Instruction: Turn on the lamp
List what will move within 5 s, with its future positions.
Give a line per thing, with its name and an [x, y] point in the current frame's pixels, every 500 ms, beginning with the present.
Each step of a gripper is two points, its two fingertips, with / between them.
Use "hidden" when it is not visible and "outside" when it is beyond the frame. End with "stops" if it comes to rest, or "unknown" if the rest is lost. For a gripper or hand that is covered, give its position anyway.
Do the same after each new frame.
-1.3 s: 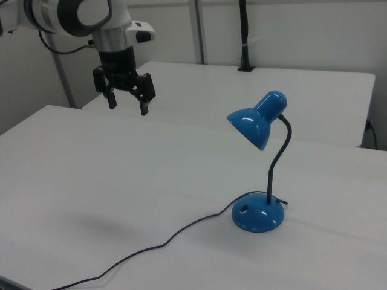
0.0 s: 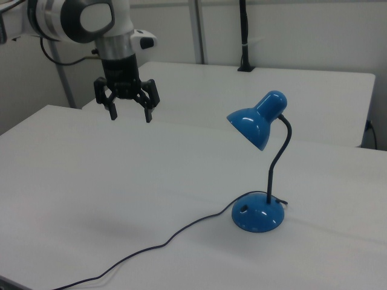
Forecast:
gripper: [148, 122]/[116, 120] [170, 141]/[137, 140] [186, 168]/[176, 166] [208, 181]/[208, 181] [233, 193]/[233, 192] [246, 208]/[246, 208] [248, 209]/[247, 209] [244, 209]/[244, 209] [195, 190]/[194, 190] [159, 151]/[136, 147] [151, 121]/[122, 116]

